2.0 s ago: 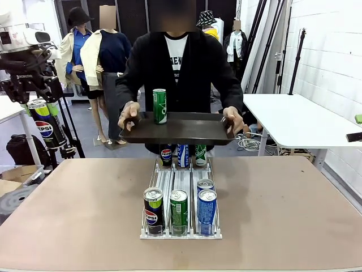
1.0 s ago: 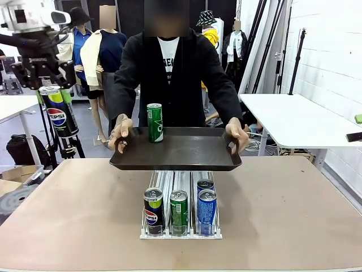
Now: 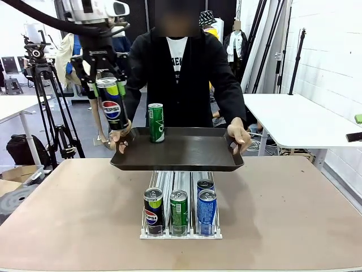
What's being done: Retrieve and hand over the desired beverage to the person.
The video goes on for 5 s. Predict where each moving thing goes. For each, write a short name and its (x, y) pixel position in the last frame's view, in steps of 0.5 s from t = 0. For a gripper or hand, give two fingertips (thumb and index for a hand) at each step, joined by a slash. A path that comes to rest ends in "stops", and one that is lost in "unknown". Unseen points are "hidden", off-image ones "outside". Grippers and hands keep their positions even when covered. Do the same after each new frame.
black Pepsi can: (113, 104) (145, 110) (164, 114) (176, 118) (182, 124) (183, 128) stops
robot's left gripper: (120, 95)/(99, 96) (153, 102)/(133, 102) (172, 105)/(153, 104) (187, 112)/(169, 111) (191, 118)/(173, 116) (192, 122)/(175, 121) (191, 125)/(174, 123) (191, 125)/(174, 123) (192, 125)/(174, 123) (196, 118)/(171, 116) (200, 106)/(173, 104)

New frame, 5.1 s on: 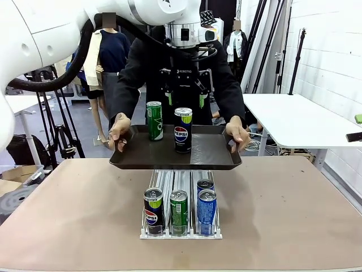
black Pepsi can: (183, 130) (183, 130) (183, 129) (183, 129) (183, 123) (199, 104) (229, 87) (249, 88) (268, 89) (283, 94) (290, 100)
green soda can: (155, 121) (155, 121) (155, 120) (155, 120) (155, 115) (171, 99) (202, 86) (229, 89) (257, 92) (276, 99) (284, 105)
dark serving tray: (176, 147) (176, 146) (176, 146) (176, 146) (176, 140) (192, 120) (222, 101) (244, 101) (267, 101) (284, 104) (290, 109)
hand on the left: (115, 139)/(112, 148) (115, 138)/(112, 147) (115, 138)/(112, 147) (115, 137)/(113, 146) (116, 131)/(113, 141) (139, 111)/(140, 123) (182, 92)/(188, 106) (214, 90)/(220, 100) (246, 88)/(252, 94) (266, 91)/(271, 94) (269, 98)/(273, 101)
hand on the right: (239, 140)/(240, 150) (239, 139)/(239, 150) (239, 139)/(240, 149) (239, 139)/(240, 149) (238, 133)/(239, 143) (245, 112)/(245, 123) (260, 93)/(258, 102) (270, 97)/(267, 105) (280, 101)/(277, 109) (293, 106)/(291, 112) (301, 110)/(302, 116)
robot's left gripper: (200, 106)/(173, 104) (201, 108)/(173, 106) (201, 108)/(173, 106) (200, 105)/(172, 104) (170, 68)/(141, 74) (101, 73)/(76, 90) (67, 111)/(49, 134) (56, 103)/(49, 129) (52, 105)/(50, 132) stops

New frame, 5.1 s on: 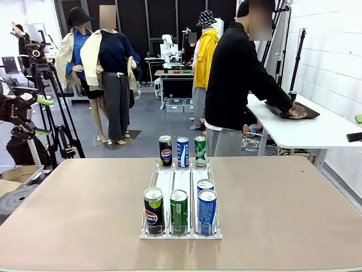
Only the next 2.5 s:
hand on the left: (269, 100)/(274, 103) (262, 94)/(260, 97) outside outside outside outside
hand on the right: (303, 110)/(304, 117) (281, 111)/(279, 118) (238, 130)/(236, 137) (224, 140)/(223, 147) (233, 140)/(232, 147) (237, 141)/(235, 147)

